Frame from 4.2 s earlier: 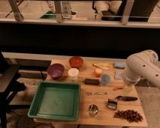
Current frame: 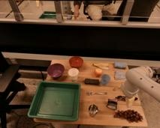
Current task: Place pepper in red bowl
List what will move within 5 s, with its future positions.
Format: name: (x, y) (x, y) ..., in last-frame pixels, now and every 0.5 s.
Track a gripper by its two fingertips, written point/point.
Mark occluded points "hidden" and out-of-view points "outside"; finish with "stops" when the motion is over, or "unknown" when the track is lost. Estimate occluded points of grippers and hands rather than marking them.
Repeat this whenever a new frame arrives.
small black and silver gadget: (112, 105) (112, 105) (112, 105) (112, 105) (112, 105) (112, 105) (112, 105) (112, 105) (113, 105) (114, 108) (115, 111)
robot's right gripper: (129, 105)/(116, 90) (130, 109)/(116, 94) (130, 110)/(117, 94) (127, 102)/(114, 86) (127, 95)/(116, 79) (126, 91)/(118, 76) (128, 91)/(122, 76) (131, 94)/(124, 79) (131, 96)/(123, 81) (132, 96)/(124, 81) (124, 92)/(117, 78)

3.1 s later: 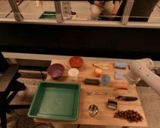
small black and silver gadget: (112, 105) (112, 105) (113, 106) (115, 109) (115, 111) stops
robot's right gripper: (129, 91)/(123, 76) (131, 94)/(124, 80) (132, 96)/(123, 81) (131, 95)/(123, 81) (124, 91)/(117, 78) (125, 89)/(118, 76) (128, 90)/(122, 77) (130, 90)/(125, 78) (131, 89)/(127, 79) (134, 91)/(128, 77) (137, 91)/(130, 77)

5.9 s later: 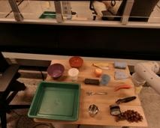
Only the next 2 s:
robot's right gripper: (137, 92)/(129, 78) (135, 92)/(126, 78) (132, 91)/(123, 78) (131, 92)/(123, 78) (131, 92)/(123, 79)

